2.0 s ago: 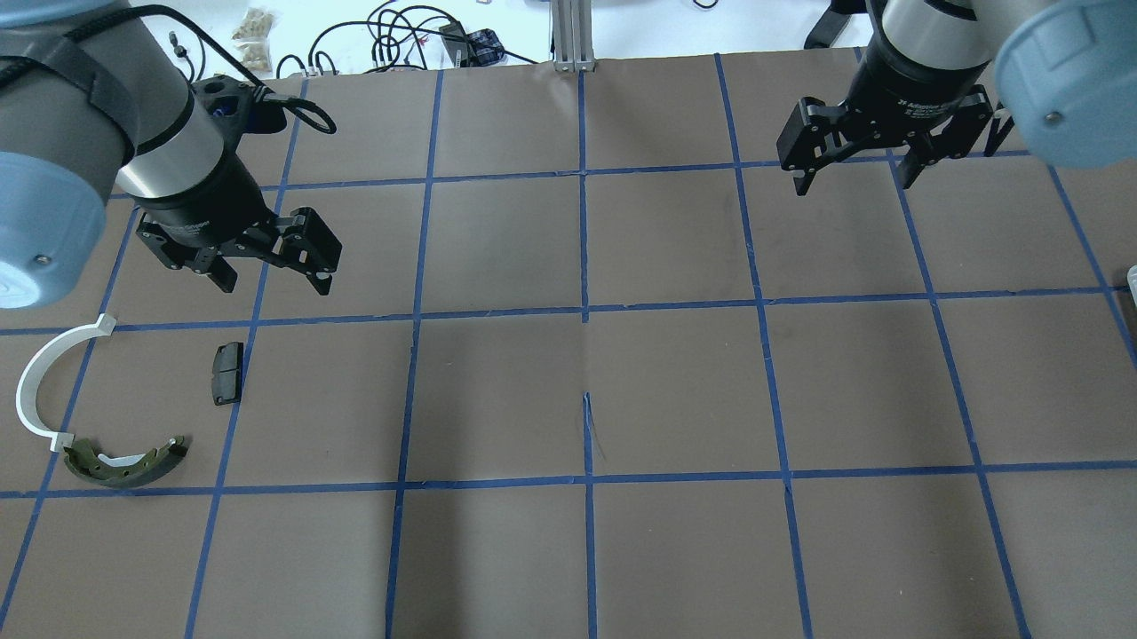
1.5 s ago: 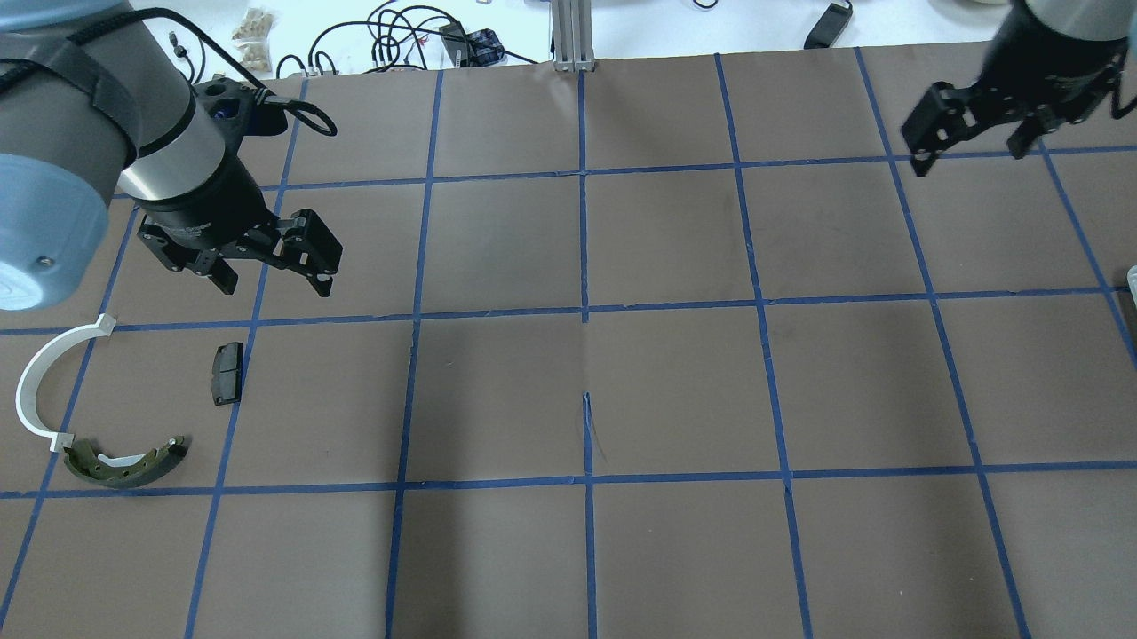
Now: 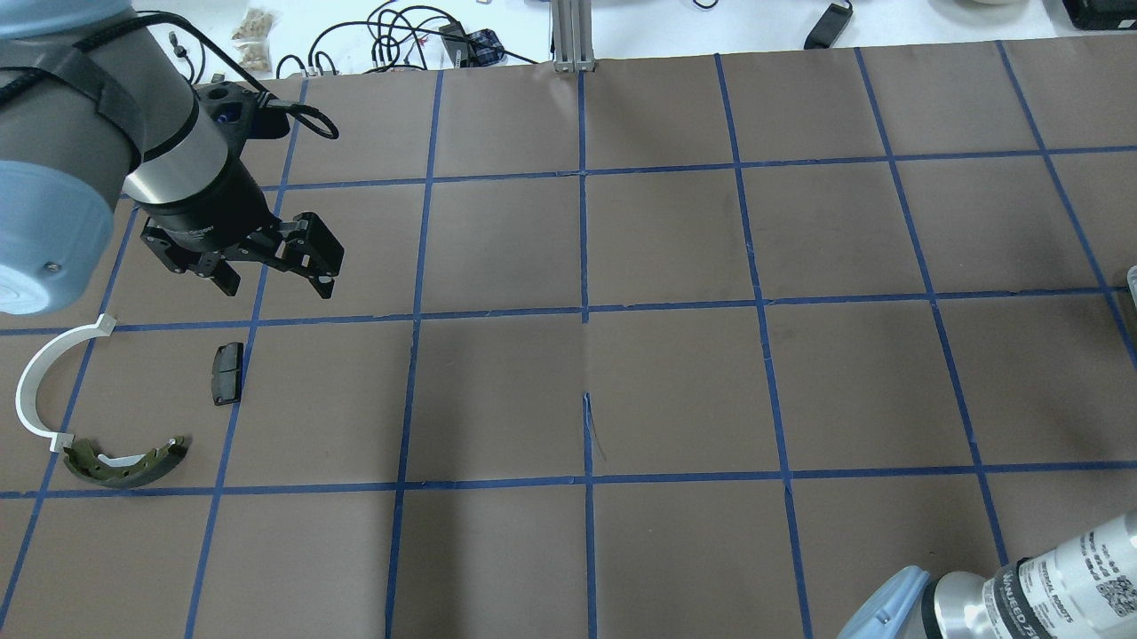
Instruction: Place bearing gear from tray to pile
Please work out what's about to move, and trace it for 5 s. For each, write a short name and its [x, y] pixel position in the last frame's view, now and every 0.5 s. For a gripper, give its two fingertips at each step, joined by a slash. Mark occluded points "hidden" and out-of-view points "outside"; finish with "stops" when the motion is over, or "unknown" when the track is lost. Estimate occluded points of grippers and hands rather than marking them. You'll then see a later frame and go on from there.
small black bearing gear: hidden hidden hidden hidden hidden [881, 228] [665, 241] [568, 302] [537, 324] stops
robot's left gripper: [241, 286]/[327, 289] [242, 287]/[327, 289] [241, 287]/[327, 289] [240, 285]/[326, 287] [239, 285]/[325, 287] [237, 283]/[323, 285] [234, 287]/[319, 287] [235, 291]/[319, 290] [241, 286]/[324, 285] [284, 282]/[362, 277] [395, 280]/[465, 282]
robot's right gripper: outside outside outside outside outside [876, 210]/[892, 205] [660, 239]/[677, 240] [545, 308]/[562, 311] [520, 307]/[562, 315] [595, 238]/[662, 245] [820, 186]/[892, 186]

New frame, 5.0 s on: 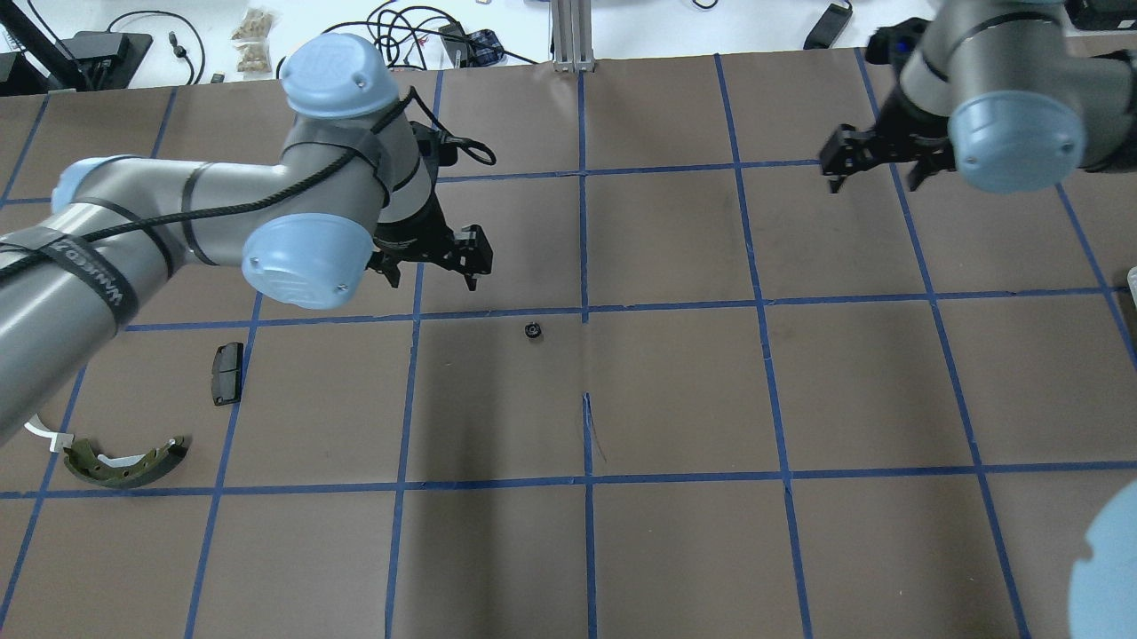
small black bearing gear: [533, 330] [533, 330] [533, 330] [533, 330] [530, 326] [463, 291] [334, 279] [216, 305] [161, 335] [160, 362] [163, 373]
robot's left gripper: [396, 280]/[466, 282] [471, 297]/[534, 304] [495, 316]/[546, 324] [503, 327]/[547, 334] [514, 329]/[533, 332] [459, 291]/[479, 294] [285, 260]/[306, 262] [187, 303]/[208, 303] [153, 338]/[173, 338] [151, 366]/[171, 365] [159, 380]/[178, 379]
robot's right gripper: [823, 186]/[895, 185] [1089, 212]/outside outside outside outside outside outside outside outside outside outside

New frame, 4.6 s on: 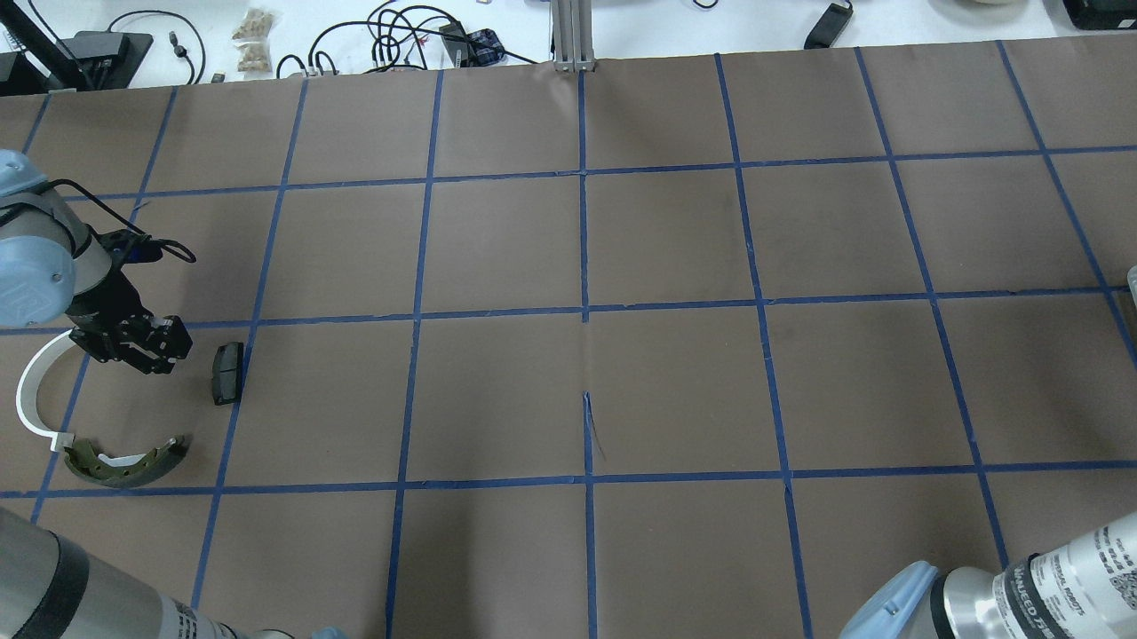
small black bearing gear: hidden hidden hidden [760, 214] [638, 292] [596, 334] [584, 353] stops
robot's left gripper: [152, 370]/[173, 369] [159, 381]/[179, 380] [151, 381]/[182, 380] [118, 351]/[180, 350] [130, 277]/[197, 278] [212, 241]/[279, 241] [303, 237]/[370, 235] [411, 255]/[477, 256] [506, 297]/[569, 300] [531, 340]/[591, 346] [542, 352]/[597, 359]
robot's right gripper: outside outside [981, 195]/[999, 192] [756, 212]/[774, 211] [622, 293]/[639, 294] [585, 348]/[603, 349] [629, 276]/[686, 270] [749, 151]/[826, 137] [759, 106]/[852, 103] [758, 135]/[852, 127] [745, 130]/[837, 126]

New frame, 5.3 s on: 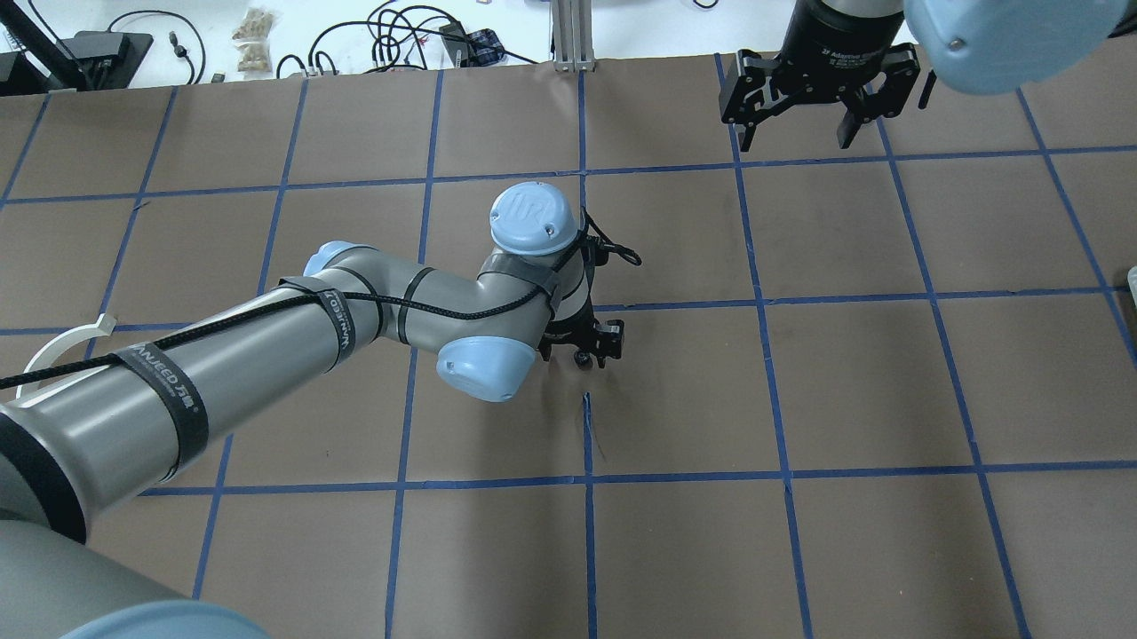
small black bearing gear: [581, 357] [581, 357] [578, 348] [496, 304] [331, 280] [187, 314] [132, 362] [139, 379] [146, 383] [155, 389] [155, 389]
robot's left gripper: [548, 355]/[598, 361] [554, 359]/[599, 364] [567, 350]/[584, 352] [504, 307]/[521, 307] [317, 269]/[333, 270] [167, 311]/[184, 312] [122, 365]/[138, 364] [133, 381]/[148, 381] [137, 382]/[152, 382] [124, 379]/[160, 379] [90, 339]/[151, 341]

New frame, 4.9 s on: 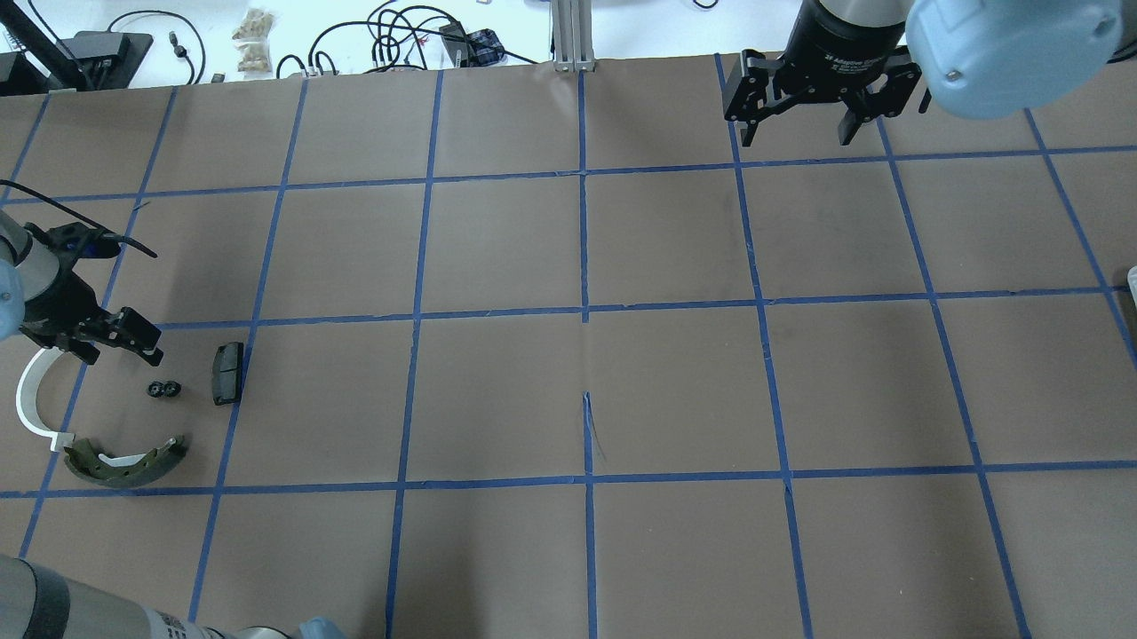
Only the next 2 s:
robot's left gripper: [97, 356]/[156, 357] [89, 258]/[157, 260] [189, 188]/[267, 193] [250, 219]/[333, 223] [255, 242]/[339, 246]

